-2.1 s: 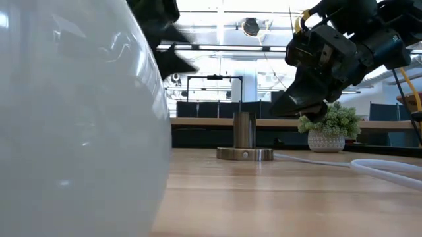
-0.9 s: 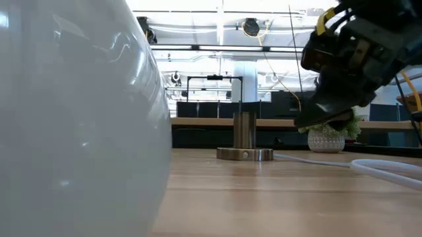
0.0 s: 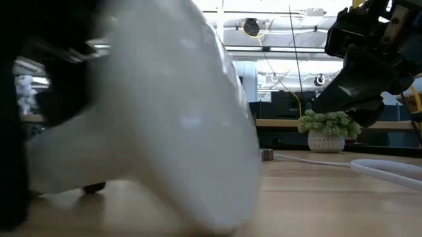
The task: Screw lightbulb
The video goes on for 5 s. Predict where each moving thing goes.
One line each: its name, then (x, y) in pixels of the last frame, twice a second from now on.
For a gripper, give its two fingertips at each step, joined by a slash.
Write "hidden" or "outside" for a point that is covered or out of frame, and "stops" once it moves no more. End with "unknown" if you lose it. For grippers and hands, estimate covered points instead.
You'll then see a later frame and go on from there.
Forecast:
white light bulb: (162, 122) (241, 118) (220, 66) (200, 13) (225, 30) (251, 46) (246, 53) (243, 68) (241, 78) stops
robot's left gripper: (115, 190)/(62, 220) (205, 142)/(204, 147) (191, 52)/(191, 50) (216, 39)/(217, 29) (264, 57)/(265, 48) (263, 70)/(265, 60) (262, 69)/(263, 59) (252, 90)/(254, 83) (248, 101)/(252, 96) (246, 107)/(250, 103) (247, 97)/(251, 93)
robot's right gripper: (314, 109)/(314, 109) (328, 109)/(328, 109) (370, 160)/(370, 160) (313, 106)/(313, 106) (287, 81)/(287, 81) (280, 80)/(281, 83) (265, 62)/(272, 72) (264, 62)/(272, 74) (267, 71)/(274, 82) (267, 72)/(273, 82) (271, 83)/(277, 91)

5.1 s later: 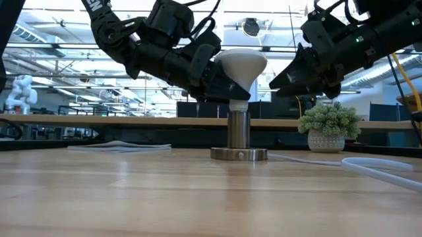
robot's left gripper: (246, 100)/(249, 96) (245, 102)/(248, 98) (246, 102)/(249, 98) (246, 100)/(249, 95) (246, 99)/(250, 95) (245, 100)/(250, 95) (246, 99)/(250, 96) (247, 98)/(251, 95) (246, 100)/(251, 93) (248, 97)/(252, 87) (248, 93)/(252, 82)
robot's right gripper: (271, 87)/(278, 94) (273, 99)/(274, 99) (262, 101)/(262, 101) (261, 101)/(261, 101) (261, 100)/(261, 100) (260, 99)/(260, 99) (260, 99)/(260, 99) (260, 99)/(260, 99) (258, 93)/(258, 93) (255, 86)/(255, 86) (253, 82)/(253, 82)

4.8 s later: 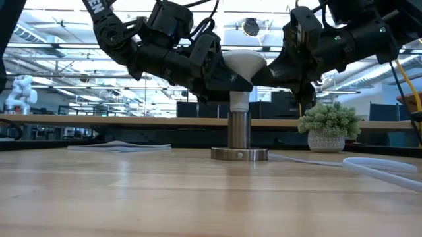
robot's left gripper: (248, 97)/(252, 87) (243, 90)/(246, 78) (241, 97)/(245, 87) (240, 101)/(245, 91) (238, 106)/(243, 95) (236, 110)/(241, 100) (232, 110)/(236, 101) (216, 106)/(218, 95) (207, 103)/(209, 89) (207, 103)/(210, 91) (225, 104)/(227, 91)
robot's right gripper: (253, 82)/(253, 82) (254, 83)/(254, 83) (254, 83)/(254, 83) (255, 87)/(255, 87) (256, 88)/(256, 88) (256, 90)/(256, 90) (258, 93)/(258, 93) (259, 95)/(259, 95) (259, 95)/(259, 95) (260, 112)/(260, 112) (240, 104)/(240, 104)

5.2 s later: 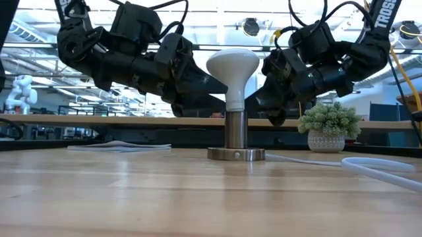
white light bulb: (233, 76) (221, 78) (223, 78) (225, 75) (230, 74) (231, 73) stops
robot's left gripper: (225, 103)/(227, 90) (223, 107)/(227, 95) (222, 102)/(226, 89) (223, 92)/(226, 78) (228, 94)/(232, 81) (229, 92)/(233, 80) (234, 90)/(238, 78) (232, 93)/(237, 82) (233, 92)/(238, 80) (232, 94)/(237, 83) (226, 106)/(231, 97)
robot's right gripper: (239, 106)/(239, 106) (239, 102)/(239, 102) (241, 107)/(241, 107) (241, 108)/(241, 108) (244, 115)/(244, 115) (247, 120)/(247, 120) (255, 109)/(255, 109) (256, 112)/(256, 112) (259, 116)/(259, 116) (265, 124)/(265, 124) (268, 125)/(268, 125)

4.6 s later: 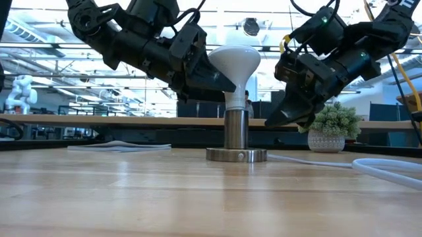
robot's left gripper: (230, 98)/(235, 88) (223, 111)/(227, 103) (181, 97)/(185, 90) (185, 84)/(185, 84) (214, 85)/(214, 85) (223, 88)/(223, 88) (226, 81)/(226, 81) (225, 87)/(225, 87) (223, 92)/(223, 92) stops
robot's right gripper: (266, 125)/(266, 125) (268, 126)/(268, 126) (283, 137)/(283, 137) (264, 110)/(264, 110) (251, 108)/(251, 108) (247, 96)/(247, 96) (247, 99)/(247, 99) (246, 94)/(246, 94) (248, 92)/(248, 92) (253, 104)/(253, 104) (252, 88)/(252, 88)

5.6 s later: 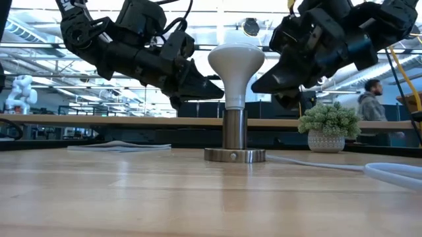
white light bulb: (236, 71) (235, 70) (236, 70) (238, 71) (235, 68) (235, 68) (235, 68) (235, 68) (235, 68) (241, 68) (264, 72)
metal lamp base with socket: (235, 140) (234, 140) (234, 140) (237, 140) (233, 140) (233, 140) (233, 140) (233, 140) (233, 140) (241, 141) (269, 142)
robot's left gripper: (223, 94)/(223, 94) (224, 92)/(224, 92) (221, 89)/(221, 89) (222, 96)/(222, 96) (221, 100)/(221, 100) (219, 101)/(219, 101) (211, 116)/(211, 116) (208, 122)/(211, 116) (210, 117)/(217, 105) (227, 147)/(234, 140) (247, 169)/(262, 168)
robot's right gripper: (253, 89)/(253, 89) (248, 90)/(248, 90) (250, 98)/(250, 98) (255, 99)/(255, 99) (254, 90)/(254, 90) (262, 111)/(262, 111) (272, 117)/(272, 117) (275, 116)/(275, 116) (278, 115)/(278, 115) (282, 121)/(282, 121) (294, 132)/(294, 132)

